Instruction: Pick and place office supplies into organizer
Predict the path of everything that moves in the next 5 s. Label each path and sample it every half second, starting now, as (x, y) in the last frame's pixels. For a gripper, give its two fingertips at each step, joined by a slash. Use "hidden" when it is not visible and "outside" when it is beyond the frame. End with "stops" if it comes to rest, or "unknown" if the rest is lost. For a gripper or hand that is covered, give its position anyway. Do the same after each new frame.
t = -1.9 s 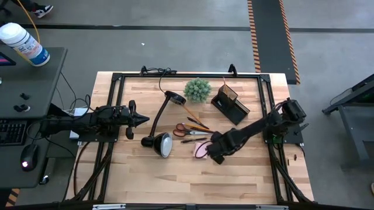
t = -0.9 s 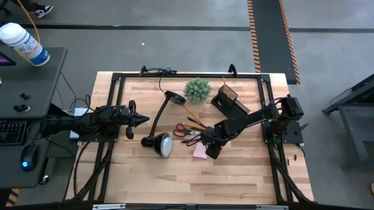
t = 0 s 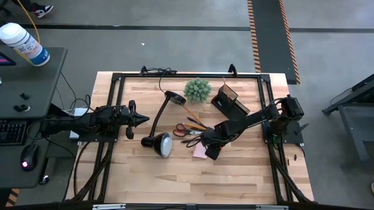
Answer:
robot's right gripper: (214, 149)/(216, 144) (215, 149)/(217, 145) (215, 150)/(218, 145) (216, 149)/(217, 146) (216, 149)/(217, 146) (217, 144)/(218, 141) (223, 119)/(225, 116) (219, 102)/(221, 99) stops

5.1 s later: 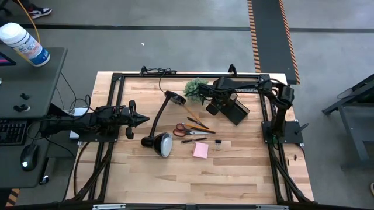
robot's right gripper: (220, 103)/(222, 101) (219, 105)/(224, 99) (216, 119)/(221, 114) (211, 138)/(217, 133) (220, 144)/(226, 141) (219, 145)/(224, 144) (219, 144)/(224, 143) (219, 144)/(224, 143) (220, 145)/(224, 144) (222, 145)/(222, 145) (221, 140)/(221, 140)

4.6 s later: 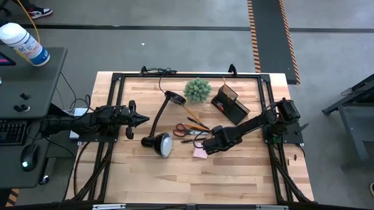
robot's right gripper: (222, 145)/(222, 145) (222, 138)/(222, 138) (225, 115)/(225, 115) (220, 100)/(220, 100) (219, 99)/(219, 99) (220, 100)/(220, 100) (221, 101)/(223, 99) (223, 107)/(225, 105) (207, 129)/(209, 127) (188, 133)/(190, 131) (191, 145)/(195, 144)

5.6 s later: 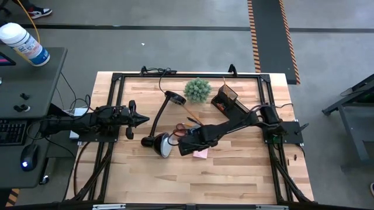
pink sticky note pad: (200, 151) (204, 149) (207, 148) (209, 147) (209, 147) (211, 146) (213, 142) (213, 137) (214, 132) hidden hidden
robot's right gripper: (190, 149)/(198, 147) (195, 151)/(200, 149) (201, 152)/(201, 152) (207, 140)/(207, 140) (203, 147)/(206, 146) (205, 148)/(210, 146) (210, 147)/(210, 147) (213, 142)/(213, 142) (212, 134)/(212, 134) (225, 125)/(225, 125) (243, 118)/(243, 118)

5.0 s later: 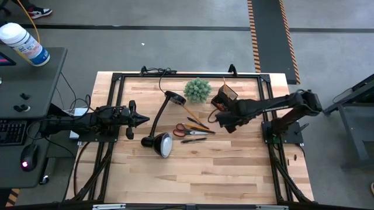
robot's right gripper: (243, 118)/(243, 118) (238, 111)/(238, 111) (235, 110)/(235, 110) (234, 113)/(234, 113) (235, 115)/(235, 115) (233, 116)/(237, 113) (228, 121)/(232, 118) (204, 132)/(206, 128) (198, 140)/(199, 137) (200, 141)/(201, 138) (202, 141)/(203, 139)

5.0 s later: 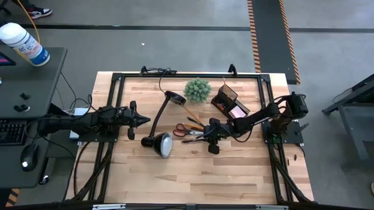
dark gray pen: (194, 140) (192, 139) (192, 144) (198, 135) (202, 119) (191, 118) (179, 118) (167, 117) (158, 116) stops
robot's left gripper: (150, 120)/(150, 120) (150, 120)/(150, 120) (150, 119)/(150, 119) (150, 119)/(150, 119) (149, 116)/(149, 116) (140, 110)/(140, 110) (140, 107)/(140, 107) (146, 106)/(145, 112) (157, 109)/(156, 117) (160, 108)/(158, 117) (159, 106)/(158, 114)
robot's right gripper: (202, 141)/(203, 139) (202, 142)/(202, 141) (201, 147)/(201, 147) (205, 137)/(205, 137) (212, 122)/(212, 121) (203, 118)/(203, 117) (189, 118)/(189, 117) (169, 120)/(169, 119) (165, 117)/(165, 116) stops

